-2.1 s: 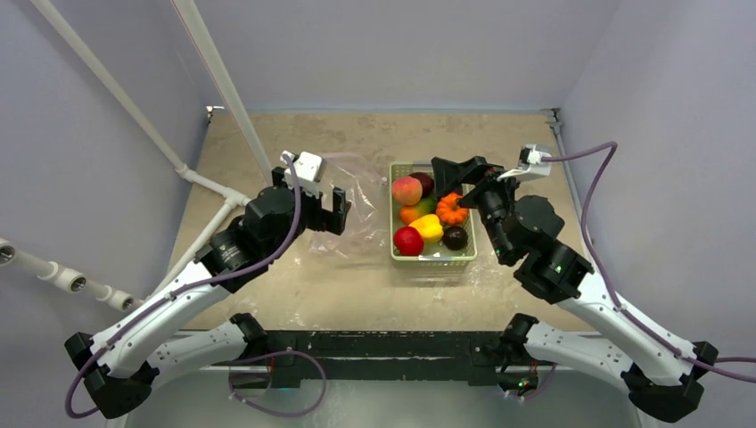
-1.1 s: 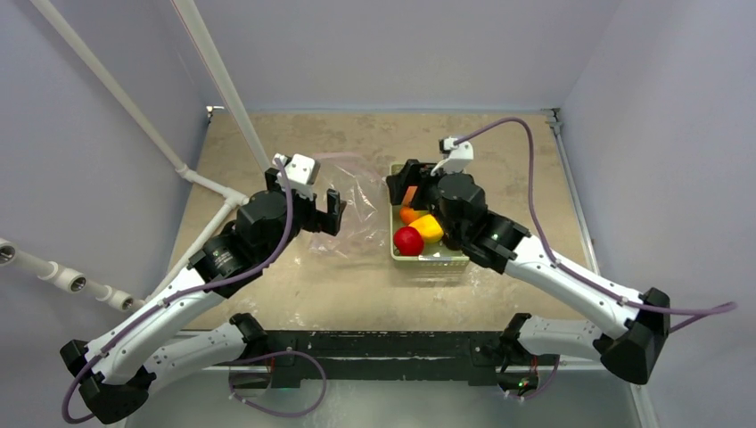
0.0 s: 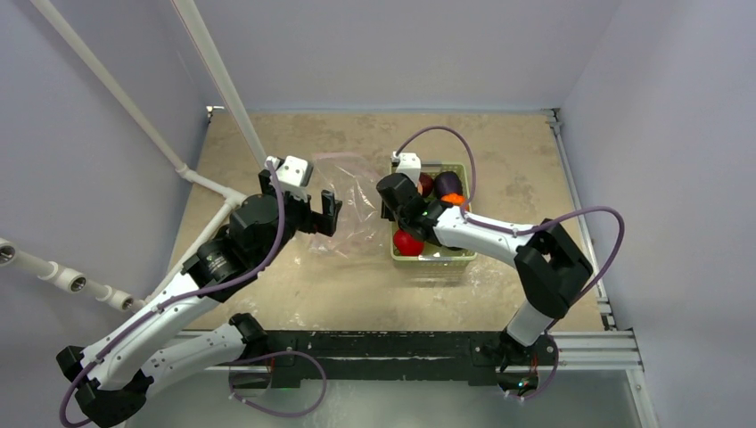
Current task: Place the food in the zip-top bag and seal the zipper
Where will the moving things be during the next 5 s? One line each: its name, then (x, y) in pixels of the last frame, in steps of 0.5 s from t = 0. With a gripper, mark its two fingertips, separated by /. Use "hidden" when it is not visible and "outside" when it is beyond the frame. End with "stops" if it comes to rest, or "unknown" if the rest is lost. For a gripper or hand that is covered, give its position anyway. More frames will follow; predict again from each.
clear zip-top bag: (347, 207) (347, 207) (347, 207) (347, 207) (347, 207) (347, 207) (347, 209) (347, 214) (345, 221) (339, 223) (334, 223)
light green basket: (432, 214) (437, 213) (448, 209) stops
peach: (408, 190) (412, 189) (423, 186) hidden (423, 186) stops
red tomato: (408, 241) (413, 240) (425, 238) stops
small orange pumpkin: (451, 209) (457, 208) (469, 203) (469, 203) hidden (469, 203) stops
purple eggplant: (448, 186) (451, 185) (463, 182) (463, 182) hidden hidden hidden hidden hidden hidden hidden
dark round plum: (455, 238) (455, 238) hidden hidden (471, 233) stops
robot's left gripper: (302, 188)/(340, 201) (302, 188)/(339, 201) (303, 188)/(340, 201) (316, 189)/(352, 202) (338, 174)/(374, 179) (349, 163)/(382, 163) (345, 161)/(377, 160) (341, 175)/(369, 176) (354, 192)/(354, 192) (358, 184)/(358, 184) (360, 186)/(360, 186)
robot's right gripper: (387, 202)/(397, 202) (392, 202)/(396, 202) (407, 199)/(407, 199) (401, 183)/(423, 186) (408, 161)/(441, 166) (411, 162)/(444, 165) (409, 165)/(442, 164) (408, 165)/(440, 164) (408, 165)/(440, 164) (417, 165)/(449, 164) (424, 163)/(456, 163)

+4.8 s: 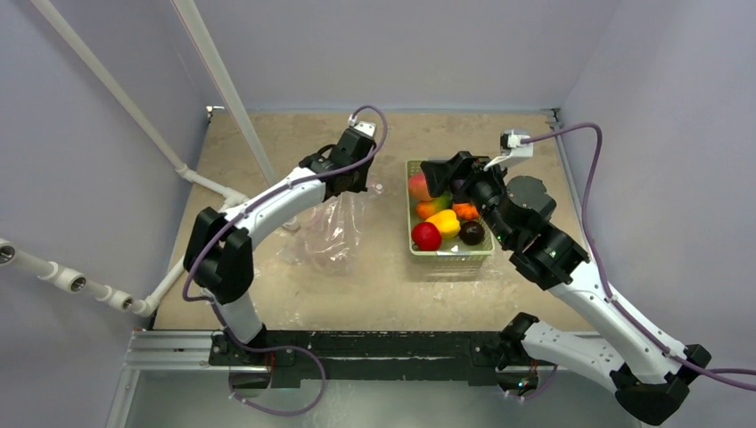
clear zip-top bag: (332, 221) (338, 227) (338, 240) (337, 246) (337, 246) (343, 240) (353, 230) (357, 218) (354, 210) (344, 211) (326, 223)
robot's left gripper: (359, 181)/(359, 181) (368, 201)/(368, 201) (369, 233)/(369, 233) (366, 238)/(366, 238) (365, 238)/(365, 238) (362, 234)/(363, 236) (350, 222)/(363, 240) (348, 193)/(370, 206) (343, 190)/(367, 196) (339, 193)/(339, 193) (318, 201)/(318, 201)
robot's right gripper: (424, 162)/(455, 162) (421, 168)/(451, 166) (399, 188)/(424, 181) (392, 210)/(411, 204) (387, 215)/(396, 212) (388, 207)/(388, 207) (391, 193)/(391, 193) (386, 182)/(386, 182) (376, 178)/(376, 178) (373, 180)/(373, 180) (374, 195)/(374, 195)

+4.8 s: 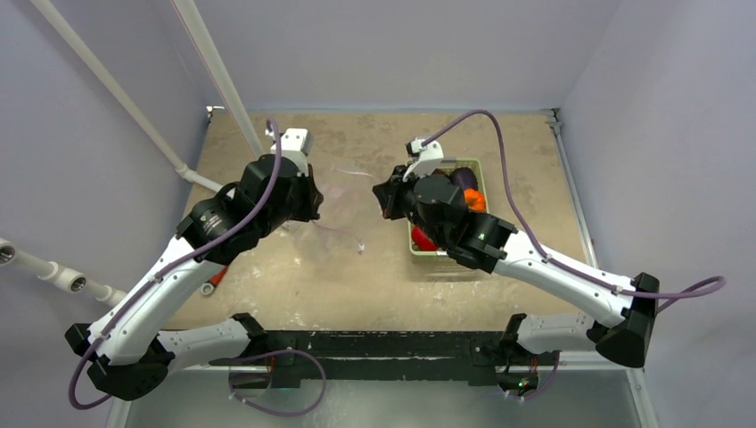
clear zip-top bag: (332, 216) (315, 235) (311, 240) (308, 245) (301, 255) (306, 259) (319, 251) (318, 248) (315, 246) stops
robot's left gripper: (321, 197)/(321, 197) (312, 210)/(312, 210) (325, 218)/(325, 218) (329, 220)/(329, 220) (317, 229)/(317, 229) (334, 236)/(334, 236) (344, 223)/(344, 223) (347, 221)/(347, 221) (346, 209)/(346, 209) (338, 210)/(338, 210) (337, 209)/(337, 209)
robot's right gripper: (375, 187)/(375, 187) (364, 217)/(364, 217) (356, 225)/(356, 225) (353, 225)/(353, 225) (340, 236)/(340, 236) (352, 227)/(352, 227) (361, 212)/(366, 211) (386, 177)/(411, 175) (412, 161)/(445, 164) (409, 173)/(441, 176) (410, 178)/(437, 181)

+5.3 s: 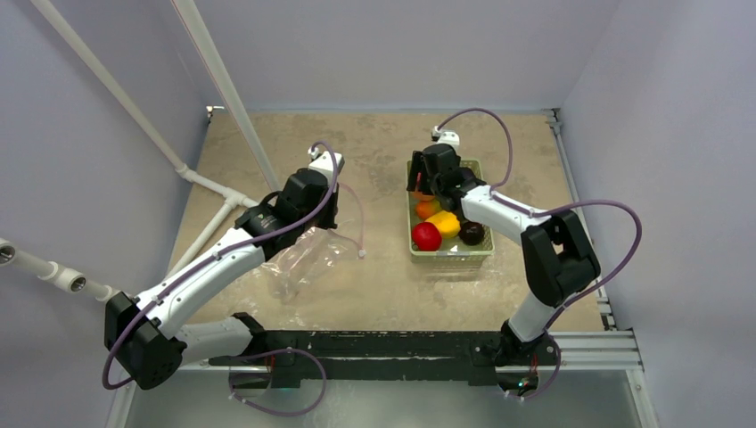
peach: (424, 184) (430, 167) (378, 190) (355, 202) (350, 208) (340, 226) (319, 242) (309, 244) (302, 245) stops
robot's right gripper: (412, 178)/(436, 181) (417, 156)/(442, 160) (367, 186)/(391, 181) (345, 201)/(366, 192) (340, 206)/(362, 198) (336, 206)/(363, 196) (356, 193)/(386, 188) (387, 205)/(417, 208) (407, 223)/(439, 232) (413, 233)/(446, 244) (416, 223)/(448, 235)

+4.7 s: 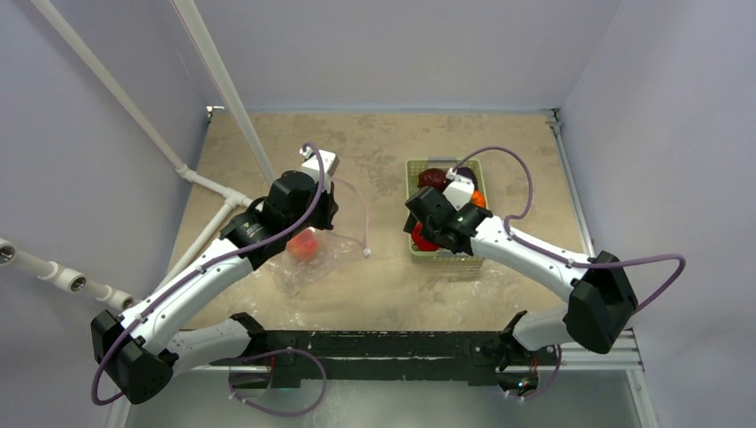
red tomato: (426, 236) (426, 236) (426, 236) (426, 225) (413, 198) (379, 189) (356, 198) (355, 208) (324, 241) (312, 250) (312, 249)
robot's right gripper: (415, 224)/(448, 237) (415, 224)/(446, 235) (416, 227)/(440, 235) (418, 218)/(443, 227) (405, 181)/(431, 189) (370, 175)/(395, 177) (342, 193)/(367, 192) (342, 203)/(367, 202) (341, 207)/(372, 206) (370, 192)/(402, 195) (397, 196)/(416, 198)

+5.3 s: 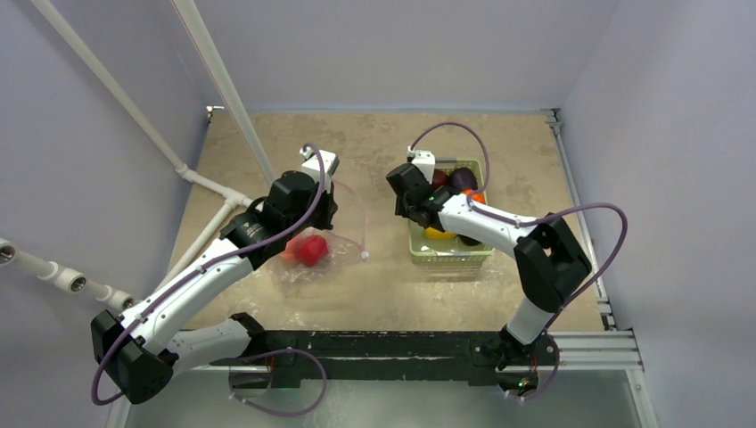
light green basket: (449, 209) (445, 206) (436, 194) (409, 202) stops
yellow bell pepper: (442, 226) (438, 224) (429, 214) (406, 226) stops
small orange pumpkin: (469, 203) (466, 202) (456, 193) (431, 200) hidden hidden (428, 207) (428, 207) (428, 207) (427, 202) (426, 180)
purple eggplant: (463, 182) (460, 180) (448, 169) (416, 174) hidden hidden hidden hidden hidden hidden hidden
dark red fruit: (433, 181) (431, 177) (420, 166) (387, 176) hidden hidden (385, 177) stops
dark round plum: (471, 233) (467, 231) (458, 221) hidden hidden (437, 228) stops
robot's right gripper: (403, 204)/(414, 205) (406, 206)/(406, 206) (397, 192)/(397, 192) (371, 209)/(372, 209) (365, 198)/(383, 196) (388, 181)/(418, 182) (408, 183)/(441, 189) (409, 191)/(442, 197) (411, 198)/(442, 203) (415, 198)/(439, 202) (413, 163)/(439, 170)

